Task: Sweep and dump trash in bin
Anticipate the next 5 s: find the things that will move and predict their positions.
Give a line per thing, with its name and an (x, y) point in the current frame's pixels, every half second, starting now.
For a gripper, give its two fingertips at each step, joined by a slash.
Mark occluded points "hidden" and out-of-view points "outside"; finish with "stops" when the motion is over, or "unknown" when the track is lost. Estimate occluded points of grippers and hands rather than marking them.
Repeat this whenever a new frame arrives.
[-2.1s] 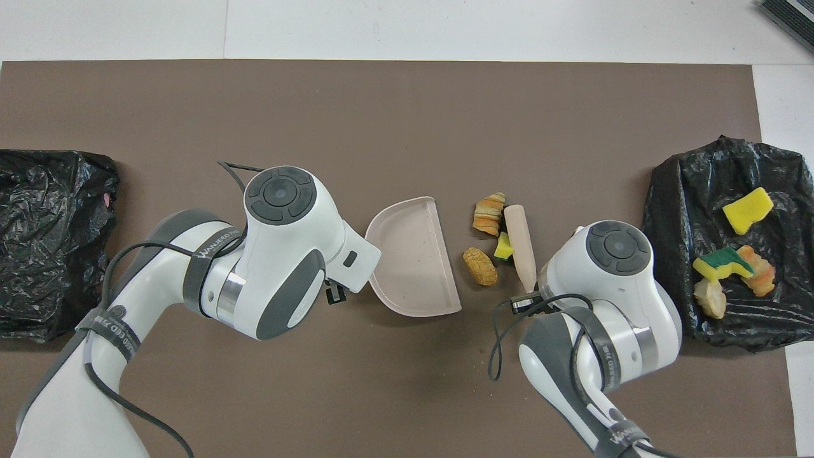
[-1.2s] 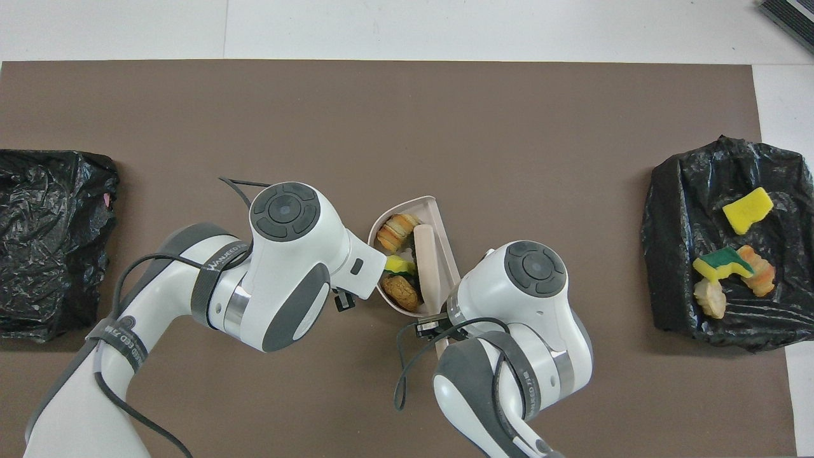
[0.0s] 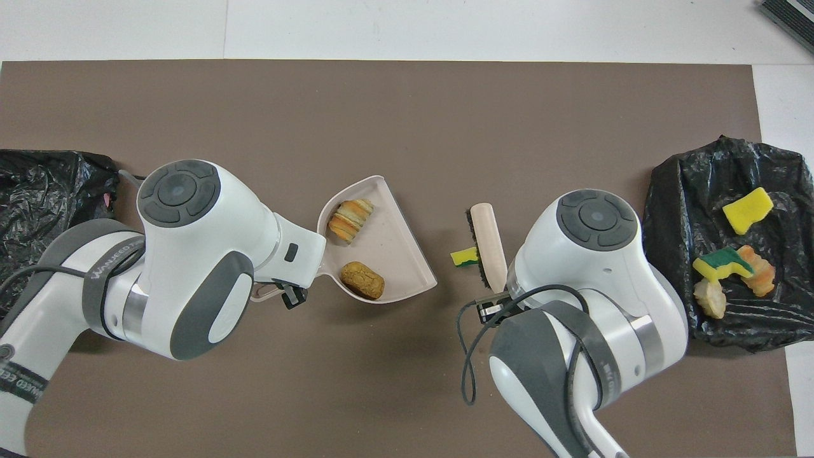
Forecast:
beige dustpan: (365, 247) (378, 280) (383, 280) (383, 280) (383, 280) (379, 277) (334, 226) (261, 198) (164, 208) (56, 234) (5, 241)
beige hand brush: (495, 277) (458, 276) (436, 288) (433, 339) (438, 376) (441, 404) (433, 397) (403, 400) (394, 406) (391, 396) (389, 391)
striped croissant piece: (350, 219) (364, 255) (368, 257) (368, 257) (368, 257) (363, 253) (314, 207) (241, 176) (155, 184) (40, 209) hidden
brown nugget: (362, 280) (374, 313) (379, 314) (379, 314) (379, 314) (377, 309) (339, 261) (272, 232) (173, 245) (53, 276) hidden
small yellow sponge piece: (466, 257) (428, 257) (400, 266) (393, 292) (408, 306) (409, 304) (370, 252) (305, 219) (211, 233) (94, 264) (13, 264)
robot's left gripper: (299, 284)/(292, 268) (319, 316)/(312, 301) (324, 320)/(317, 305) (324, 319)/(316, 304) (324, 319)/(316, 304) (322, 318)/(315, 303) (278, 276)/(267, 263) (200, 252)/(188, 239) (86, 262)/(77, 247) outside outside
robot's right gripper: (517, 319)/(503, 322) (476, 318)/(463, 322) (457, 325)/(444, 330) (457, 371)/(444, 377) (470, 422)/(457, 429) outside (458, 455)/(443, 457) (420, 453)/(405, 455) (405, 455)/(391, 457) (402, 438)/(388, 439) (415, 420)/(379, 424)

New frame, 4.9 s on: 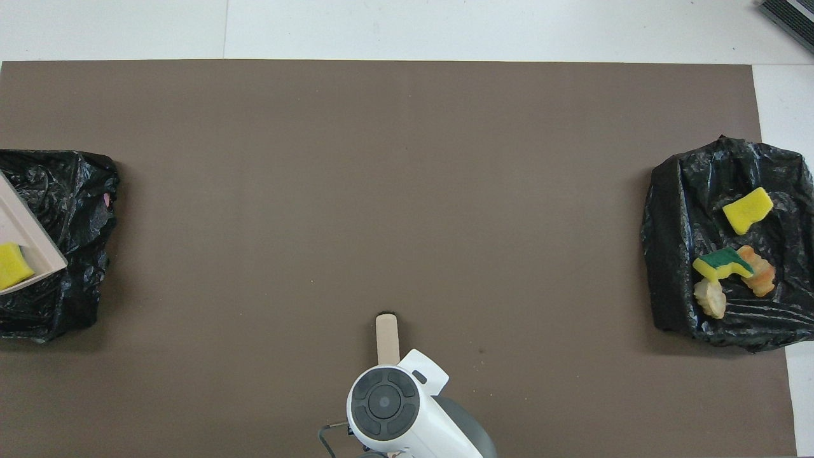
beige dustpan: (5, 242) (1, 238) hidden hidden (2, 212) (31, 183) (184, 199) (354, 188) (397, 190) (406, 199) (404, 206)
brown nugget: hidden (0, 263) (13, 253) (12, 243) (8, 242) (8, 242) hidden (8, 242) stops
small yellow sponge piece: (13, 265) (18, 257) (39, 258) (50, 261) stops
robot's left gripper: outside outside outside outside outside outside (128, 265)/(111, 253) (337, 257)/(321, 251) (395, 251)/(378, 247) (399, 260)/(383, 257) (405, 265)/(379, 263)
robot's right gripper: (413, 421)/(381, 425) (437, 400)/(380, 408) (493, 359)/(433, 377) (579, 308)/(524, 337) (657, 273)/(596, 298) (732, 254)/(664, 270) (784, 245)/(711, 244) (781, 244)/(708, 243) stops

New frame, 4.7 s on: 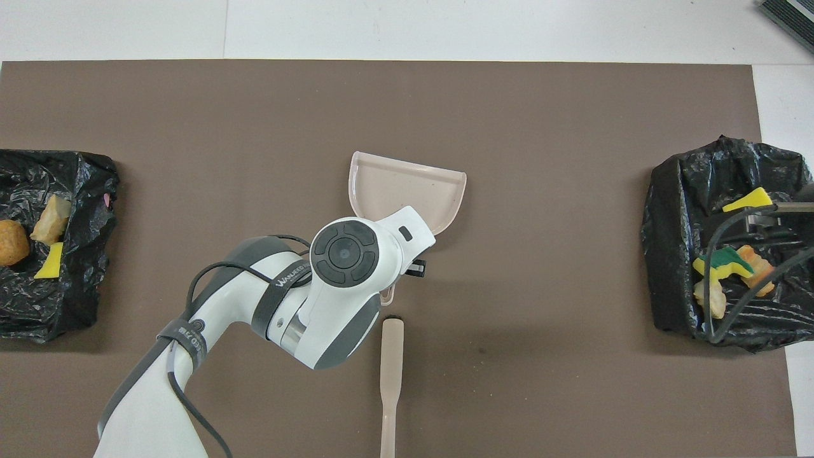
robot's left gripper: (399, 264)/(383, 261) (403, 260)/(362, 259) (336, 238)/(284, 243) (234, 252)/(178, 256) (164, 250)/(108, 252) (133, 239)/(69, 239) (71, 265)/outside (67, 263)/outside stops

